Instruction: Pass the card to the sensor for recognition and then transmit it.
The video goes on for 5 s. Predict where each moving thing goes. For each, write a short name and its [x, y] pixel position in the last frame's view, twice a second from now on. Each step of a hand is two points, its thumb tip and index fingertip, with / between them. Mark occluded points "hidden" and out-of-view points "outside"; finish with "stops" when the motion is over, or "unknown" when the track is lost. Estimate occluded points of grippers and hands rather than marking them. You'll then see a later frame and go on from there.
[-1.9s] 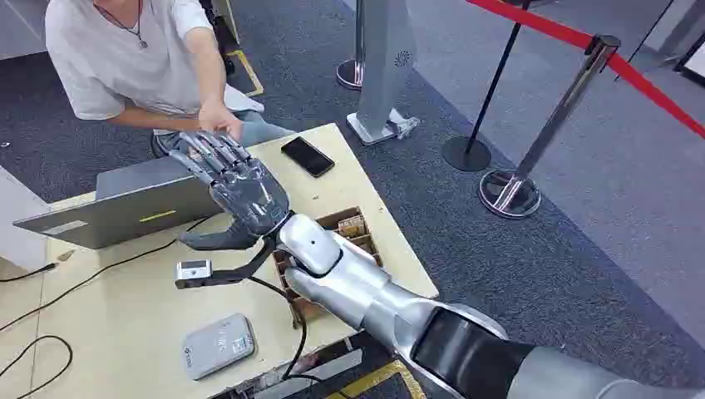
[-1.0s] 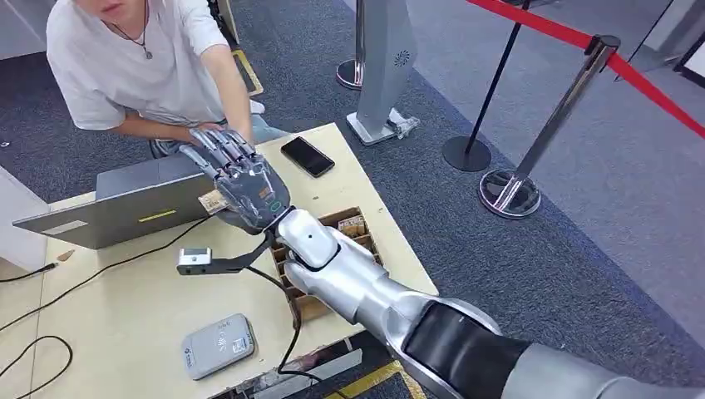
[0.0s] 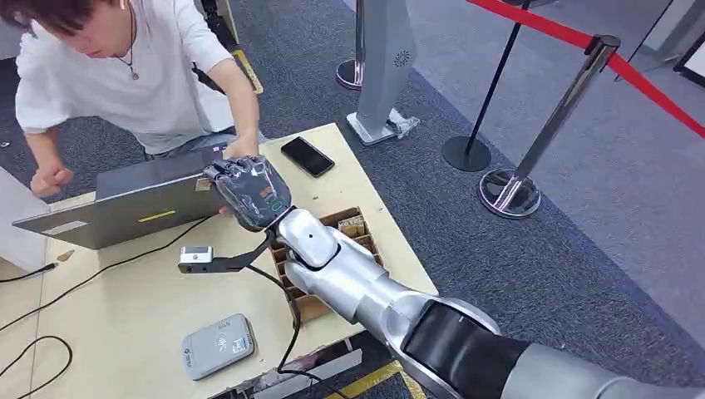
yellow printed card: [216, 185] [170, 236] [161, 274] [175, 305] [189, 337] [197, 341] [203, 338] [208, 336] [210, 336] [204, 338] [183, 347]
five-fingered robot hand: [214, 193]/[204, 173] [170, 239]/[164, 212] [161, 275]/[155, 248] [175, 307]/[165, 284] [189, 338]/[175, 319] [198, 342]/[183, 324] [205, 341]/[191, 321] [211, 339]/[196, 320] [213, 338]/[197, 321] [206, 339]/[191, 323] [184, 341]/[169, 321]
human hand on the left: [71, 173]/[58, 188] [78, 186]/[67, 198] outside outside outside outside outside outside outside outside outside
human hand on the right: [224, 185]/[221, 212] [161, 133]/[162, 150] [140, 117]/[143, 130] [149, 125]/[149, 138] [157, 133]/[155, 146] [160, 133]/[159, 146] [163, 131]/[162, 144] [164, 131]/[163, 144] [165, 134]/[165, 147] [167, 133]/[166, 145] [174, 112]/[170, 127]

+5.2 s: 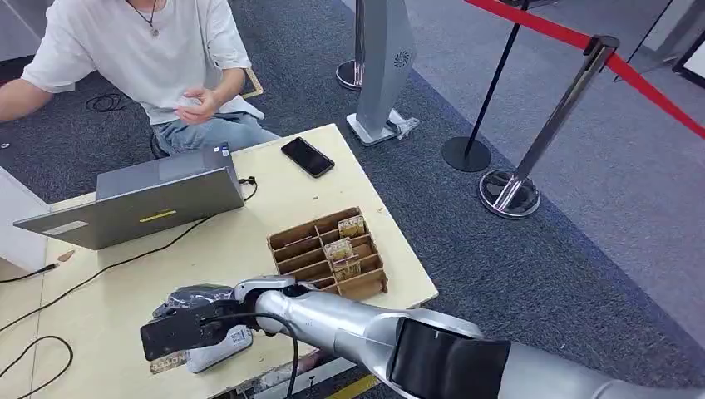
yellow printed card: [171, 354] [161, 230] [220, 151] [208, 163] [195, 175] [187, 173] [196, 119] [206, 104] [218, 117] [211, 120] [206, 126]
five-fingered robot hand: [171, 342]/[154, 315] [169, 229]/[174, 198] [225, 157]/[219, 142] [216, 171]/[204, 154] [208, 185]/[189, 167] [197, 202]/[175, 174] [177, 232]/[166, 163] [176, 246]/[170, 159] [188, 249]/[184, 160] [229, 277]/[231, 197] [256, 272]/[245, 207]
human hand on the right: [184, 94]/[176, 110] [187, 98]/[166, 138] [229, 125]/[204, 171] [215, 145]/[185, 174] [200, 165]/[166, 177] [189, 170]/[154, 170] [192, 115]/[168, 121] [200, 99]/[187, 110] [213, 109]/[209, 125] [208, 111]/[204, 126] [203, 115]/[198, 131]

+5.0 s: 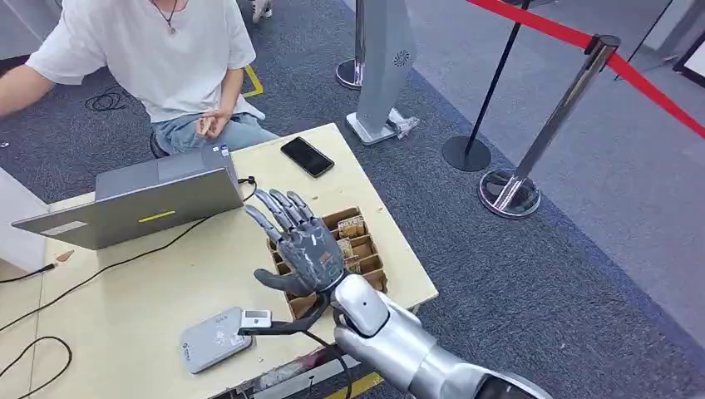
five-fingered robot hand: [256, 272]/[245, 207] [278, 275]/[267, 213] [300, 271]/[284, 209] [307, 270]/[283, 211] [310, 269]/[279, 214] [299, 259]/[273, 219] [297, 257]/[276, 225] [298, 254]/[283, 230] [301, 252]/[289, 230] [305, 249]/[295, 229] [301, 236]/[293, 218]
human hand on the right: [203, 115]/[198, 131] [210, 112]/[206, 127] [211, 111]/[206, 126] [210, 113]/[205, 128] [207, 115]/[203, 130] [207, 115]/[203, 130] [207, 115]/[203, 130] [207, 114]/[202, 130] [206, 114]/[201, 129] [205, 113]/[200, 127] [217, 111]/[201, 122]

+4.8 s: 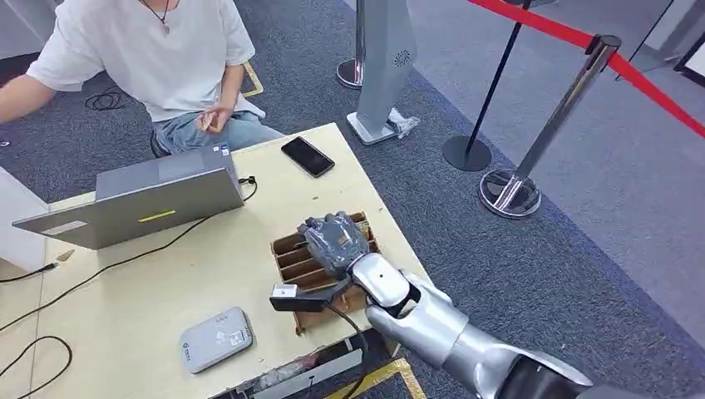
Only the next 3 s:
yellow printed card: [208, 121] [227, 115] [235, 132] [226, 155] [220, 137] [215, 119] [211, 108]
yellow printed card: [310, 244] [289, 209] [258, 176] [229, 151] [223, 134] [216, 118] [213, 108]
five-fingered robot hand: [307, 248]/[298, 229] [291, 217]/[285, 202] [265, 186]/[258, 172] [238, 176]/[224, 157] [236, 196]/[207, 167] [234, 217]/[191, 176] [232, 229]/[181, 182]
human hand on the right: [205, 112]/[199, 127] [235, 110]/[204, 115] [247, 126]/[201, 127] [233, 146]/[195, 148] [222, 131]/[196, 131] [212, 115]/[198, 113] [206, 106]/[199, 103]

